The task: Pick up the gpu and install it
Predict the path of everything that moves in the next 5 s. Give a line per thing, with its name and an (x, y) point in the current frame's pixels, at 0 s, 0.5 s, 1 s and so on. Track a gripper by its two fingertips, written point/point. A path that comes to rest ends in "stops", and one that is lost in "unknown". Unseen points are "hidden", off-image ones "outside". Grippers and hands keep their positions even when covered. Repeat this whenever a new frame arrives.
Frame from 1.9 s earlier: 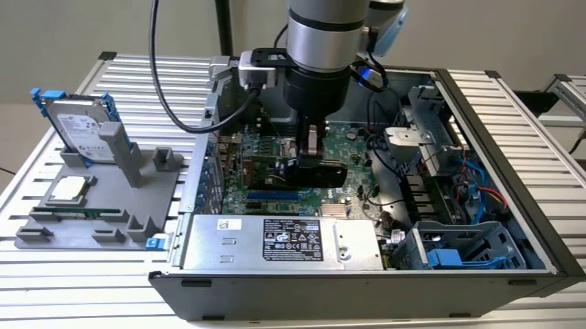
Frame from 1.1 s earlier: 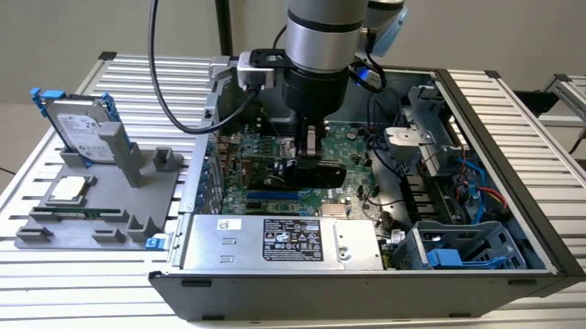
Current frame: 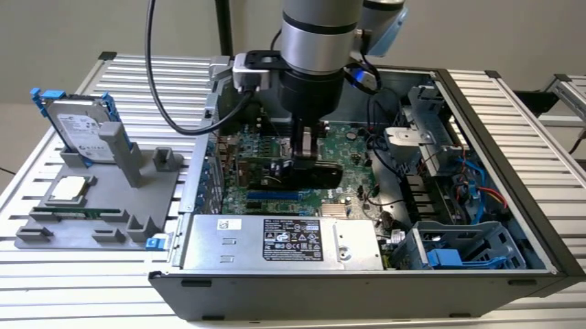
black graphics card: (290, 175) (286, 175) (282, 175) (279, 175) (277, 176) (275, 177) (274, 177) (273, 177) stops
robot gripper: (303, 180)/(303, 173) (299, 180)/(299, 173) (295, 180)/(295, 173) (291, 181)/(291, 173) (289, 182)/(289, 175) (287, 183)/(287, 176) (286, 183)/(286, 176) (285, 184)/(285, 176) stops

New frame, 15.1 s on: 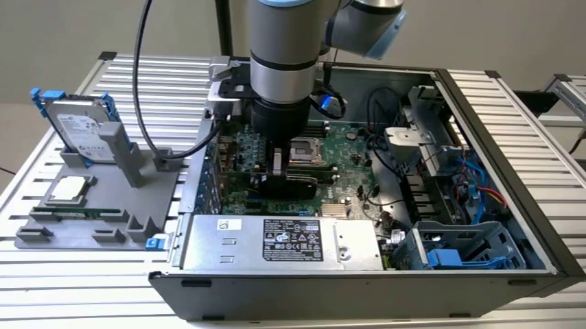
robot gripper: (277, 192)/(277, 185) (276, 193)/(276, 186) (276, 194)/(276, 186) (276, 194)/(276, 186) (276, 194)/(276, 186) (276, 195)/(276, 185) (276, 196)/(277, 183) (276, 196)/(277, 178) (276, 189)/(277, 172) (277, 184)/(278, 167) (277, 180)/(278, 163)

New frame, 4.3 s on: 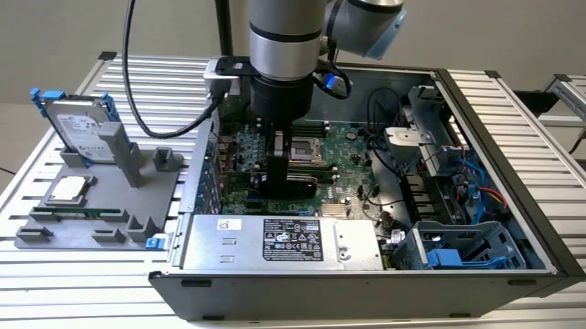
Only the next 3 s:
robot gripper: (277, 186)/(277, 168) (277, 182)/(278, 165) (277, 178)/(278, 161) stops

